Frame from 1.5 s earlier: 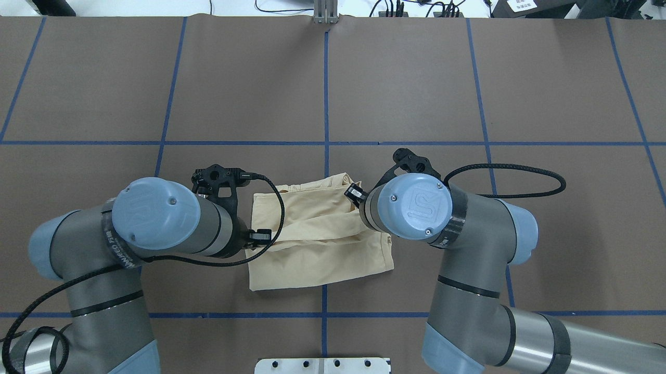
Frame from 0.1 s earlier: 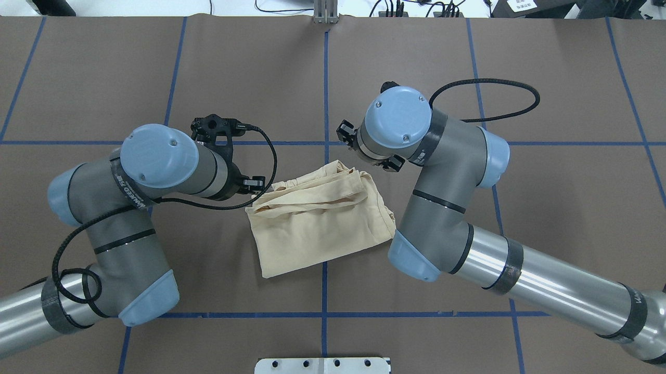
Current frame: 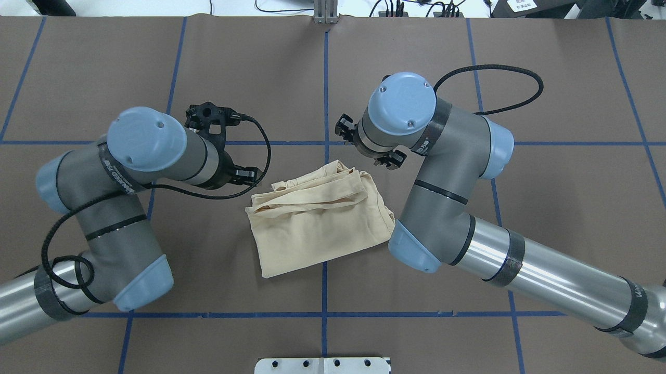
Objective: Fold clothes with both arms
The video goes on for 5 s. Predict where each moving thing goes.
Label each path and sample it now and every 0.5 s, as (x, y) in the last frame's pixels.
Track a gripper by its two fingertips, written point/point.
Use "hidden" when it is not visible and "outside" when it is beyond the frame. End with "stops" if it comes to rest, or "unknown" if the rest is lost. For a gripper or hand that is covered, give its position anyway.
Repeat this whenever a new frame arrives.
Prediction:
robot's left gripper: (227, 179)/(254, 182) (199, 151)/(236, 163) stops
robot's right gripper: (349, 144)/(374, 160) (328, 180)/(365, 196) (325, 219)/(364, 218) (316, 219)/(354, 213) (313, 202)/(351, 196) (298, 147)/(335, 145) (294, 132)/(332, 132) (301, 158)/(341, 158) (301, 195)/(340, 198) (309, 168)/(345, 172) (299, 128)/(335, 133)

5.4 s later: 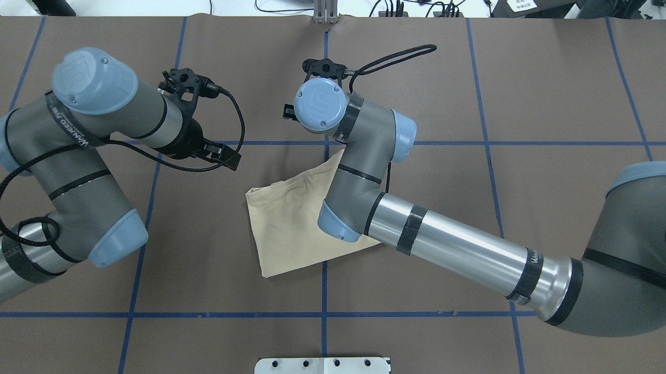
robot's left gripper: (199, 154)/(235, 166) (189, 150)/(226, 162) (156, 141)/(192, 157) (116, 127)/(149, 147) (10, 122)/(44, 144) outside outside outside outside outside outside
robot's right gripper: (300, 117)/(335, 123) (359, 111)/(398, 116) (504, 123)/(546, 120) outside outside outside outside stops

